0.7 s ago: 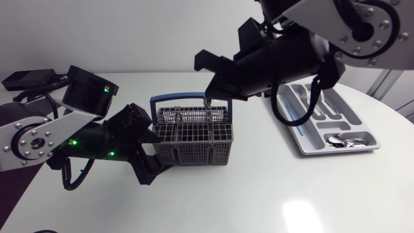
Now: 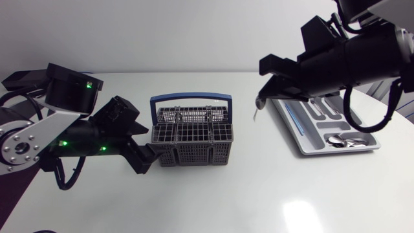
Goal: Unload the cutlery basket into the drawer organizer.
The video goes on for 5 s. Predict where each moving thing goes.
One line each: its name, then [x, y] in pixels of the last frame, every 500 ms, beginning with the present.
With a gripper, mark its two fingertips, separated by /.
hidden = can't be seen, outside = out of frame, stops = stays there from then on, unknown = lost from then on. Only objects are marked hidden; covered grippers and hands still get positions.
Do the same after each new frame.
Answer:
small metal spoon: [258, 107] hidden hidden [347, 137] [343, 140] stops
robot's left gripper: [148, 135]/[167, 157] [125, 126]/[150, 145] [101, 124]/[130, 140] [84, 126]/[117, 140] [69, 135]/[105, 147] [58, 143]/[94, 147] [55, 145]/[90, 147] stops
robot's right gripper: [260, 97]/[260, 97] [303, 112]/[303, 112] [331, 124]/[331, 124] [355, 128]/[355, 128] [357, 136]/[357, 136] [351, 138]/[351, 138] [337, 139]/[364, 136] [336, 115]/[371, 113] [338, 114]/[377, 113] [348, 125]/[390, 127] [340, 135]/[380, 137]

